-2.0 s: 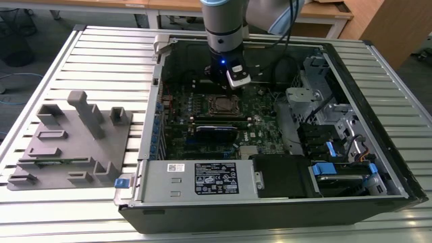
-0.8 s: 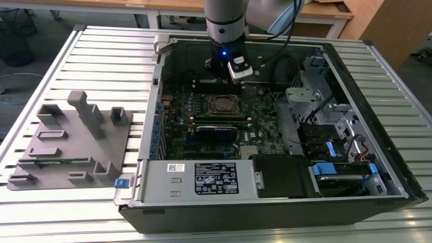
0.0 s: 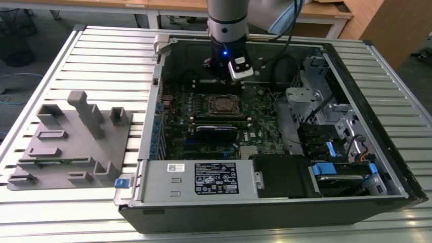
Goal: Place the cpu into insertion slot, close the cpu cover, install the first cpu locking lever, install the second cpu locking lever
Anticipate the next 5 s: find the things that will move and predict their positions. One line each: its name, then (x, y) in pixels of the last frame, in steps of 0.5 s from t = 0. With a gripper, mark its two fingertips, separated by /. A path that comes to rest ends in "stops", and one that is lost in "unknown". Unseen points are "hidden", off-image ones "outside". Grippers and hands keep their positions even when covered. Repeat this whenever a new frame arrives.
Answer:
gripper: (229, 94)/(229, 94) (225, 96)/(225, 96) (223, 97)/(223, 97) (223, 97)/(223, 97) (223, 97)/(223, 97) (223, 99)/(223, 99) (223, 101)/(223, 101) (223, 103)/(223, 103) stops

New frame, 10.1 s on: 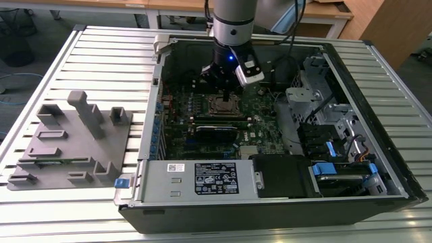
gripper: (227, 104)/(227, 104) (227, 102)/(227, 102) (227, 103)/(227, 103) (228, 105)/(228, 105) (228, 107)/(228, 107) (228, 110)/(228, 110) (226, 110)/(225, 110) (223, 111)/(223, 111) stops

